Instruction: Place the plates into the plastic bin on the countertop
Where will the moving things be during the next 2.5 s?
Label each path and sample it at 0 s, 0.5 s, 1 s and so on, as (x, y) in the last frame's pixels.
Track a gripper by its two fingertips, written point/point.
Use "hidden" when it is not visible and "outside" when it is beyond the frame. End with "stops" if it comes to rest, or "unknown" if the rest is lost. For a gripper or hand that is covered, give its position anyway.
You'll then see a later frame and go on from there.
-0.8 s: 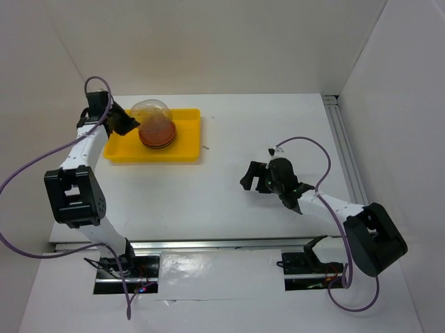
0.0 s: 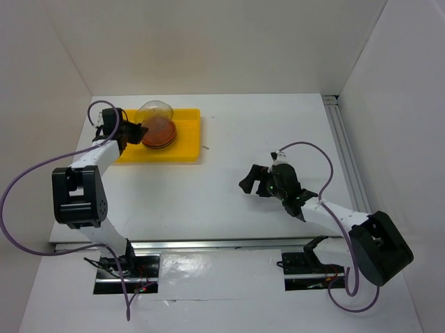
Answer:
clear plastic plate: (154, 117) (154, 124) (157, 130) stops
robot's left gripper: (145, 129)/(145, 129) (144, 131)/(146, 126) (144, 142)/(149, 125) (142, 146)/(149, 125) (146, 160)/(165, 148) (140, 185)/(161, 178)
robot's right gripper: (240, 183)/(258, 185) (241, 182)/(259, 184) (241, 181)/(259, 184) (242, 181)/(260, 184) (248, 154)/(271, 155) (267, 159)/(292, 160)

